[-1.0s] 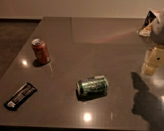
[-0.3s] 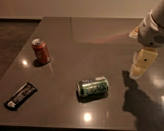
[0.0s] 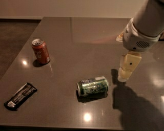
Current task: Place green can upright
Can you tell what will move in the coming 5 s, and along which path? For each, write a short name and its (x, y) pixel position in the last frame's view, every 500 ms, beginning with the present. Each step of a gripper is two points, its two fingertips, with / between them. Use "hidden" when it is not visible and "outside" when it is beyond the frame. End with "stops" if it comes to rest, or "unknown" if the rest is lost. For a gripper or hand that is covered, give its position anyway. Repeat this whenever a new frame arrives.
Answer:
green soda can: (93, 86) (93, 86) (93, 86) (93, 86) (93, 86) (93, 85) (93, 80) (94, 76) (94, 68) (94, 64) (93, 65)
robot gripper: (122, 81)/(117, 40) (112, 88)/(103, 48) (103, 97)/(92, 56) (98, 99)/(89, 62) (92, 102)/(86, 67) (88, 101)/(85, 70) (88, 94)/(85, 68) (88, 87)/(85, 67) (86, 76)/(82, 59) (85, 71)/(81, 55) (84, 69)/(83, 52)

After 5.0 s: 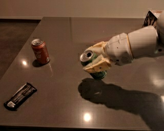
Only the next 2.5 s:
green soda can: (93, 65) (91, 66) (88, 66) (85, 66) (81, 66) (81, 66)
robot gripper: (84, 69)/(83, 52) (82, 68)/(83, 53) (79, 68)/(82, 53) (76, 67)/(80, 52) (74, 67)/(78, 52) (73, 67)/(78, 52)

